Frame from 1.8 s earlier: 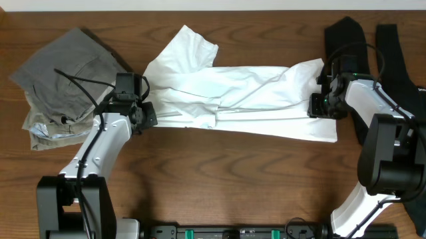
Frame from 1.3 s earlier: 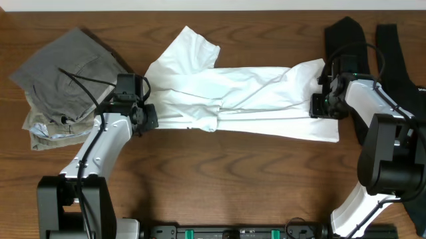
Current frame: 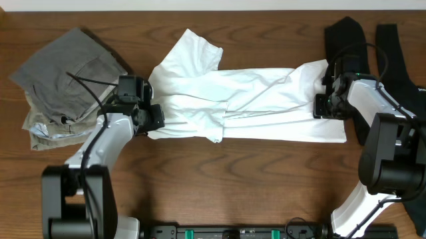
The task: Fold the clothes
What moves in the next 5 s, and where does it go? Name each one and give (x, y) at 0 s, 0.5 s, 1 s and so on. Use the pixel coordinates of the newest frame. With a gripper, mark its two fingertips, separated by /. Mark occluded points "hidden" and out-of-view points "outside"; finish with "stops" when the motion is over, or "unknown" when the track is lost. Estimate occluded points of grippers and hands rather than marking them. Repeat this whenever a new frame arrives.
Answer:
white T-shirt: (241, 100) (243, 106) (243, 109) stops
robot's left gripper: (156, 120)/(157, 120) (156, 136)/(157, 136) (156, 140)/(157, 140) (151, 107)/(152, 107) (152, 109)/(152, 109) (151, 110)/(153, 109) (151, 104)/(152, 104) (161, 94)/(162, 94) (171, 64)/(172, 64) (183, 78)/(184, 78) (183, 75)/(184, 75)
robot's right gripper: (315, 115)/(330, 117) (316, 125)/(332, 127) (318, 130)/(333, 133) (335, 88)/(345, 89) (338, 89)/(338, 89) (371, 91)/(372, 92) (359, 78)/(369, 81) (320, 76)/(329, 77) (312, 87)/(320, 88) (318, 93)/(325, 94) (326, 99)/(334, 100)

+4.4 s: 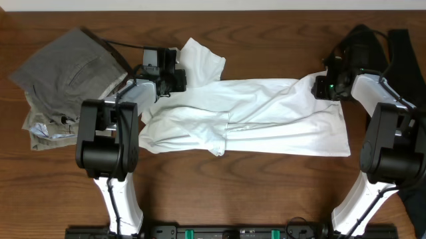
robot's left gripper: (183, 79)/(184, 79) (183, 76)/(184, 76) (181, 71)/(190, 71) (164, 51)/(179, 50) (170, 61)/(184, 60) (183, 65)/(183, 66) (177, 64)/(178, 64) (173, 63)/(174, 63) (173, 63)/(173, 63) (173, 63)/(173, 63) (169, 52)/(170, 52)
robot's right gripper: (314, 91)/(320, 92) (326, 98)/(333, 99) (327, 99)/(337, 101) (327, 99)/(337, 101) (327, 99)/(337, 101) (327, 99)/(337, 101) (335, 78)/(354, 81) (336, 79)/(353, 82) (333, 77)/(344, 80) (335, 79)/(335, 79) (338, 80)/(338, 80)

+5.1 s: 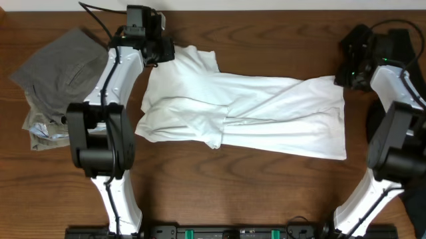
white T-shirt: (238, 108) (236, 112) (235, 117) (236, 120) (237, 123) stops
robot's left gripper: (168, 51)/(169, 51) (158, 67)/(158, 67) (153, 82)/(154, 82) (153, 99)/(154, 99) (153, 106)/(153, 106) (149, 113)/(150, 113) (149, 117)/(150, 117) (148, 118)/(151, 117) (146, 103)/(158, 100) (145, 95)/(157, 92) (152, 102)/(162, 100)
robot's right gripper: (341, 78)/(341, 78) (345, 88)/(345, 88) (351, 106)/(351, 106) (351, 112)/(351, 112) (347, 120)/(347, 120) (347, 123)/(347, 123) (341, 129)/(347, 131) (329, 117)/(333, 119) (321, 128)/(325, 129) stops

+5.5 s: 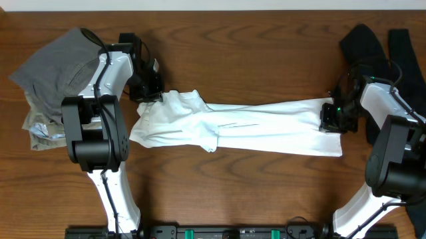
robot's left gripper: (163, 100)/(163, 99) (169, 99)/(170, 99) (164, 101)/(165, 101) (163, 101)/(165, 101) (172, 106)/(173, 106) (198, 122)/(198, 122) (200, 126)/(203, 127) (198, 125)/(202, 126) (183, 98)/(187, 98) (158, 103)/(161, 103) (156, 132)/(158, 132)

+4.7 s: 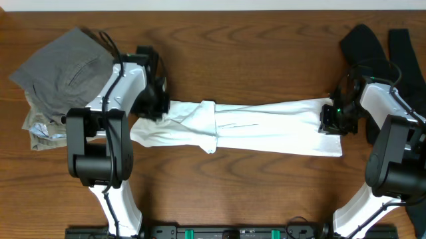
robot's left gripper: (157, 121)/(160, 121) (157, 132)/(157, 132) (153, 118)/(157, 118) (182, 114)/(192, 115) (209, 114)/(220, 118) (212, 111)/(220, 114) (205, 102)/(216, 106) (209, 107)/(211, 108) (213, 97)/(213, 97) (210, 108)/(211, 108) (219, 116)/(226, 119)
robot's right gripper: (320, 131)/(325, 132) (320, 131)/(325, 132) (321, 131)/(325, 133) (327, 125)/(333, 126) stops

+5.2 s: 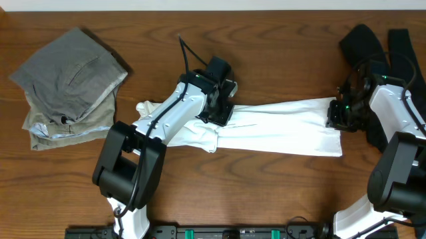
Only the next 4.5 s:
white T-shirt: (239, 126) (239, 126) (239, 126) (239, 126) (250, 125) (263, 124) (256, 125) (249, 126) stops
robot's left gripper: (218, 118)/(227, 121) (208, 104)/(219, 109) (189, 100)/(201, 104) (189, 101)/(201, 104) (188, 103)/(200, 106) (184, 105)/(196, 108) stops
robot's right gripper: (327, 125)/(334, 127) (330, 124)/(340, 128) (337, 124)/(350, 130) (327, 125)/(337, 129) (332, 128)/(332, 128) (367, 112)/(367, 112) (317, 110)/(317, 110) (286, 113)/(286, 113) (273, 117)/(276, 117) (266, 118)/(273, 117)

